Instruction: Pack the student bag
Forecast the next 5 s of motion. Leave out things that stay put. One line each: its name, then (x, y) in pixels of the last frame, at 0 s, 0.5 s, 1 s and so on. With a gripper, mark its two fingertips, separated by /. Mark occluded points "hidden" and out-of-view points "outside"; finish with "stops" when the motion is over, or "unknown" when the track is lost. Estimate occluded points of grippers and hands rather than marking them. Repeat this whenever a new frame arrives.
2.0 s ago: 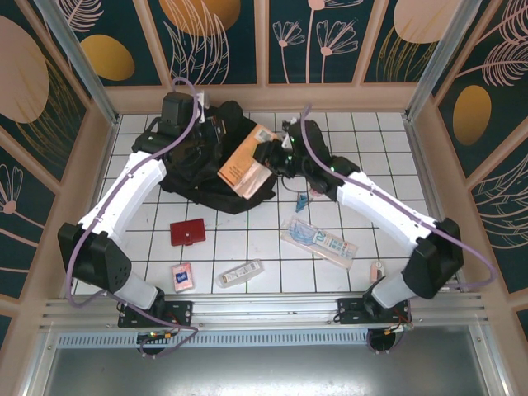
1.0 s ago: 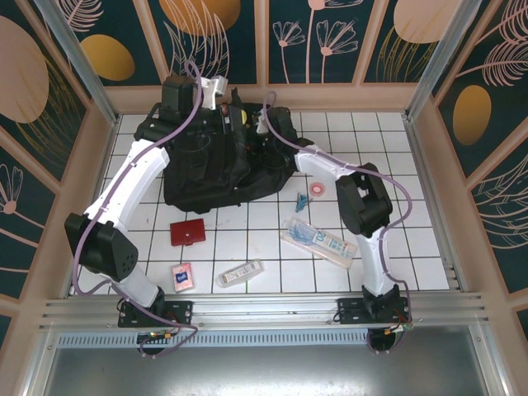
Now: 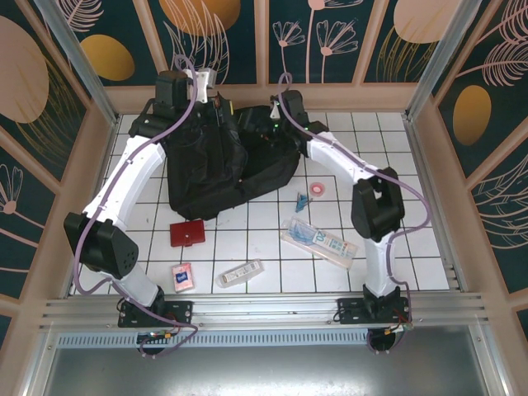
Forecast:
black backpack: (226, 158) (231, 150) (224, 139) (224, 153) (227, 154) (225, 155) (224, 156) stops
translucent white pencil case: (240, 273) (240, 273) (240, 273) (240, 273) (240, 273) (240, 273) (235, 270) (232, 268) (241, 262) (253, 255) (254, 206)
robot's left gripper: (229, 106)/(230, 106) (227, 87)/(228, 87) (225, 80)/(226, 80) (223, 117)/(224, 117) (222, 118)/(222, 118) (221, 117)/(222, 116) (221, 117)/(221, 117) (213, 115)/(213, 114) stops
robot's right gripper: (241, 123)/(259, 133) (266, 112)/(282, 121) (253, 137)/(267, 145) (258, 152)/(275, 156) (246, 248)/(267, 243) (234, 280)/(257, 280) (226, 274)/(251, 275) (216, 257)/(239, 251) (224, 272)/(241, 261) (247, 265)/(260, 258) (259, 198)/(273, 196)

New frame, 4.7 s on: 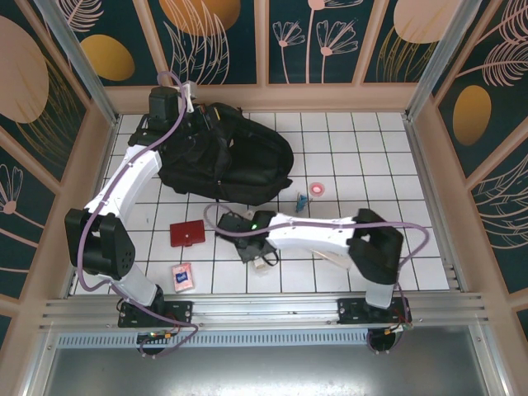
translucent white pencil case: (257, 252) (251, 176) (248, 130) hidden hidden hidden hidden hidden hidden hidden hidden
robot's left gripper: (214, 114)/(215, 114) (217, 106)/(218, 106) (221, 104)/(222, 104) (227, 97)/(227, 96) (228, 94)/(228, 94) (223, 94)/(224, 93) (218, 94)/(218, 94) (215, 96)/(216, 95) (211, 102)/(212, 102) stops
robot's right gripper: (249, 251)/(263, 245) (265, 157)/(278, 159) (237, 121)/(248, 127) (213, 127)/(223, 136) (207, 133)/(221, 148) (224, 131)/(240, 143) (239, 123)/(256, 133) (203, 208)/(222, 195) (182, 269)/(199, 247) (165, 283)/(181, 257) (191, 278)/(204, 254)

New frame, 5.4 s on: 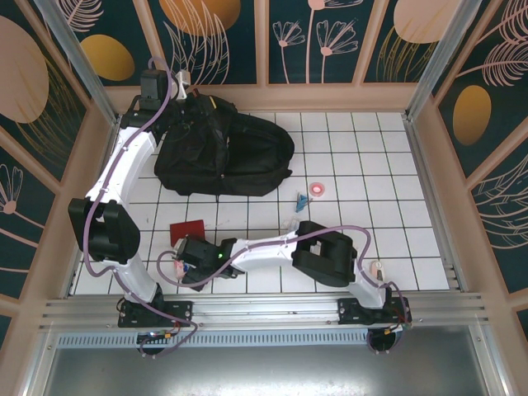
pink tissue pack: (185, 273) (186, 270) (199, 252) (242, 179) (240, 143) hidden hidden hidden hidden hidden hidden
robot's left gripper: (212, 105)/(212, 105) (213, 105)/(213, 104) (213, 105)/(214, 105) (213, 105)/(214, 104) (213, 101)/(213, 100) (230, 105)/(230, 104) (225, 102)/(226, 102) (213, 100)/(213, 100) (210, 96)/(210, 96) stops
robot's right gripper: (191, 278)/(203, 254) (184, 276)/(192, 258) (197, 269)/(204, 255) (244, 183)/(257, 176) (235, 140)/(247, 140) (214, 137)/(227, 142) (219, 142)/(236, 149) (240, 138)/(257, 139) (217, 226)/(230, 205) (191, 244)/(197, 216) (180, 249)/(184, 222)

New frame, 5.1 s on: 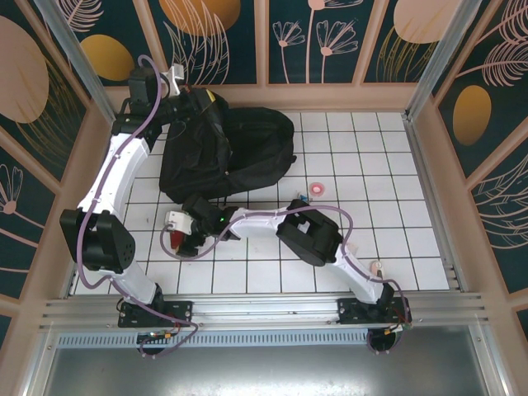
black backpack: (223, 149) (222, 148) (221, 150) (220, 155) (222, 160) (224, 163) (225, 165) (222, 166) (218, 166) (212, 170) (209, 174)
red wallet: (186, 234) (197, 233) (222, 199) (244, 162) (252, 151) (243, 158) (236, 164) hidden hidden hidden hidden
robot's left gripper: (211, 98)/(211, 97) (211, 97)/(212, 96) (210, 98)/(210, 98) (215, 106)/(215, 106) (220, 109)/(221, 109) (228, 111)/(228, 111) (228, 112)/(228, 112) (224, 111)/(225, 110) (212, 118)/(213, 118) (196, 126)/(196, 125) (203, 136)/(204, 136)
robot's right gripper: (179, 248)/(183, 221) (185, 241)/(191, 224) (206, 228)/(216, 210) (240, 153)/(258, 142) (237, 144)/(254, 139) (220, 145)/(238, 142) (216, 152)/(238, 150) (230, 146)/(250, 142) (263, 125)/(286, 124) (309, 164)/(334, 172) (308, 181)/(334, 189)

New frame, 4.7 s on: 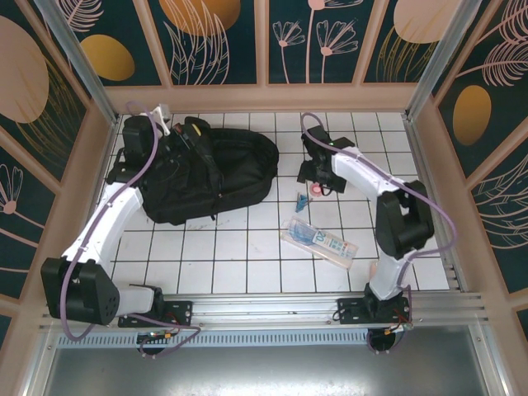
black backpack: (207, 172) (210, 176) (210, 177) (211, 178) (213, 180) (214, 181) (226, 181) (223, 184) (224, 186) (226, 190) (217, 195)
robot's left gripper: (196, 130)/(197, 130) (205, 136)/(205, 136) (206, 136)/(206, 136) (207, 137)/(208, 136) (217, 140)/(218, 140) (223, 141)/(224, 140) (225, 129)/(226, 128) (227, 130)/(227, 130) (225, 131)/(226, 131) (217, 139)/(218, 139) (200, 153)/(201, 153)
robot's right gripper: (308, 180)/(335, 186) (306, 181)/(330, 188) (305, 187)/(327, 194) (309, 188)/(324, 192) (316, 177)/(330, 182) (285, 152)/(298, 156) (232, 162)/(244, 165) (205, 165)/(224, 173) (218, 158)/(241, 164) (274, 145)/(297, 152) (296, 189)/(317, 194)

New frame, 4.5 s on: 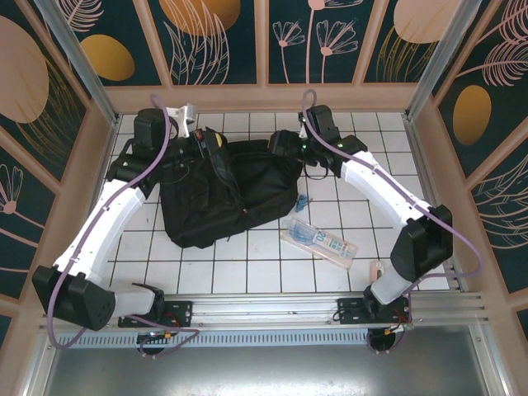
black backpack: (226, 190) (217, 195) (208, 199) (203, 202) (202, 203) (202, 203) (202, 203) (203, 202) (203, 202) (206, 202) (231, 199)
blue binder clip: (302, 201) (302, 202) (301, 203) (301, 203) (301, 202) (302, 201) hidden hidden hidden (313, 169) (284, 165)
robot's left gripper: (218, 139)/(218, 139) (200, 153)/(201, 153) (191, 160)/(192, 159) (187, 164)/(188, 164) (196, 164)/(197, 164) (199, 165)/(199, 165) (206, 164)/(207, 164) (213, 161)/(213, 161) (215, 161)/(215, 161) (223, 157)/(224, 157) (244, 151)/(245, 151)
robot's right gripper: (273, 145)/(296, 152) (296, 189)/(317, 194) (295, 198)/(314, 203) (295, 201)/(310, 205) (297, 198)/(311, 201) (300, 196)/(307, 197) (304, 192)/(310, 193) (313, 194)/(316, 195) (313, 196)/(315, 196) (316, 190)/(318, 190) (293, 168)/(294, 168)

